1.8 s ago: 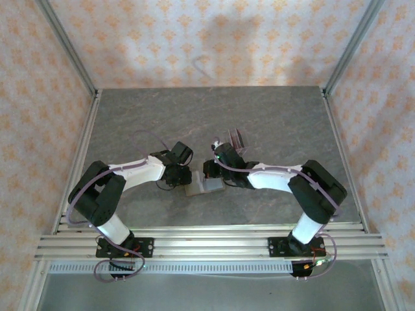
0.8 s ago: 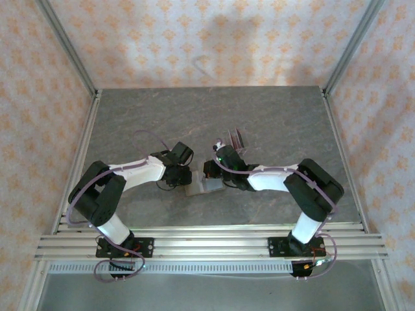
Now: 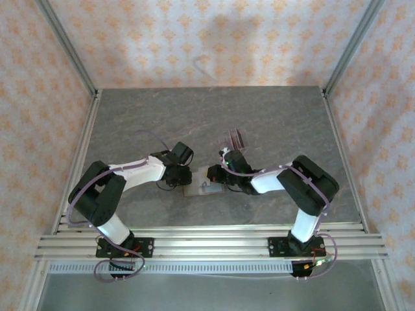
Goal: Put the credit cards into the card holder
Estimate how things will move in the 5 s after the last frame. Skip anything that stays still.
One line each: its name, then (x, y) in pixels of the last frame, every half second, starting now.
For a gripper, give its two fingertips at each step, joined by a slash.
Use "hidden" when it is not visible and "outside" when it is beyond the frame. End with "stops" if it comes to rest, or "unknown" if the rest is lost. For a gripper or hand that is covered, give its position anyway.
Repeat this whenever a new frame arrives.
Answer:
white patterned credit card: (204, 178) (204, 180) (204, 181) (204, 181) (202, 183) (200, 185) (198, 185) stops
robot's right gripper: (207, 173)/(207, 173) (207, 178)/(207, 178) (207, 179)/(207, 179) (207, 178)/(207, 178) (203, 181)/(203, 181) (202, 181)/(202, 181) (199, 181)/(199, 181) (199, 181)/(204, 182) (209, 182)/(209, 182) (205, 184)/(205, 184) (203, 184)/(204, 184)

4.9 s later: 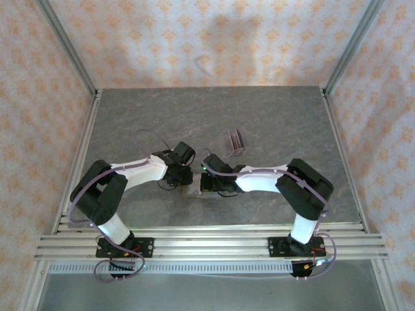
robot's left gripper: (184, 182)/(189, 181) (184, 182)/(189, 181) (188, 182)/(193, 181) (191, 185)/(196, 184) (191, 185)/(196, 184) (191, 185)/(196, 184) (191, 185)/(196, 184) (191, 183)/(196, 183) (191, 182)/(196, 181) (185, 188)/(190, 187) (181, 190)/(186, 189)
robot's right gripper: (204, 184)/(204, 184) (200, 184)/(205, 184) (200, 181)/(205, 181) (205, 176)/(212, 175) (208, 177)/(216, 176) (208, 175)/(211, 175) (211, 176)/(211, 176) (209, 179)/(211, 179) (205, 179)/(208, 179) (199, 172)/(202, 172) (204, 174)/(209, 173)

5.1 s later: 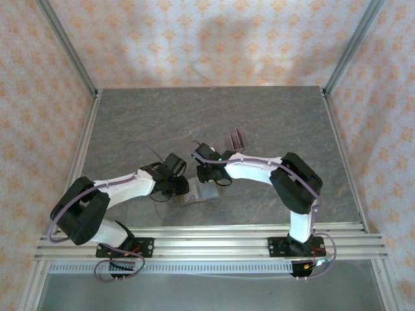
robot's right gripper: (203, 176)/(209, 175) (203, 178)/(208, 177) (206, 177)/(206, 177) (202, 174)/(202, 174) (196, 177)/(200, 177) (197, 173)/(204, 174) (204, 183)/(211, 183) (206, 187)/(213, 187) (198, 180)/(205, 182) (204, 170)/(209, 170) (209, 176)/(215, 175)

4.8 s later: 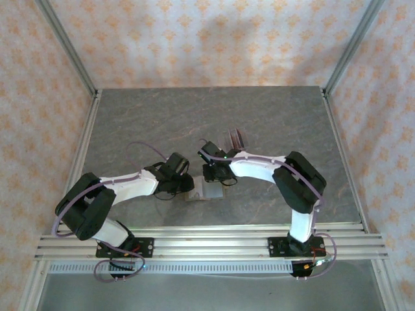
robot's left gripper: (187, 187)/(191, 186) (187, 187)/(192, 186) (187, 187)/(192, 186) (187, 188)/(192, 186) (190, 186)/(195, 185) (190, 186)/(195, 185) (190, 186)/(195, 184) (188, 186)/(194, 184) (193, 186)/(197, 185) (194, 186)/(199, 185) (179, 195)/(187, 193)
robot's right gripper: (209, 176)/(214, 176) (209, 176)/(215, 175) (210, 177)/(217, 176) (211, 178)/(212, 178) (210, 176)/(210, 176) (202, 176)/(202, 176) (199, 176)/(203, 178) (197, 175)/(204, 178) (192, 170)/(199, 174) (191, 169)/(198, 173) (185, 171)/(193, 174)

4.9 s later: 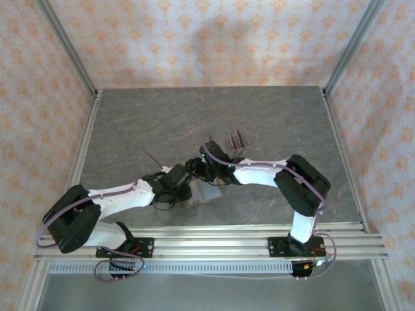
robot's left gripper: (180, 194)/(187, 193) (167, 192)/(178, 189) (173, 188)/(188, 186) (181, 187)/(192, 187) stops
robot's right gripper: (185, 170)/(193, 173) (189, 175)/(197, 178) (215, 147)/(221, 148) (234, 125)/(236, 125) (233, 116)/(234, 116) (234, 123)/(235, 123) (232, 125)/(234, 124) (233, 125)/(235, 125) stops

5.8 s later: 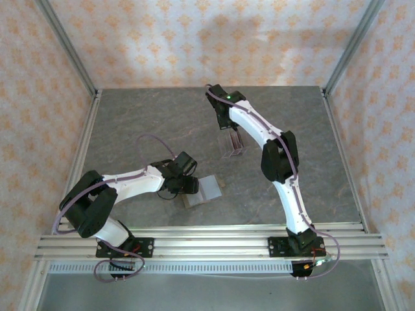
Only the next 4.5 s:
red credit card: (235, 138) (234, 135) (223, 142) (208, 167) (202, 176) (202, 182) (202, 185) (203, 186) stops
robot's right gripper: (234, 122)/(234, 122) (233, 117)/(233, 117) (222, 124)/(222, 124) (205, 152)/(205, 152) (200, 161)/(200, 161) (199, 166)/(199, 166) (200, 169)/(200, 169) (197, 171)/(201, 171) (202, 178)/(205, 177) (203, 180)/(203, 180)

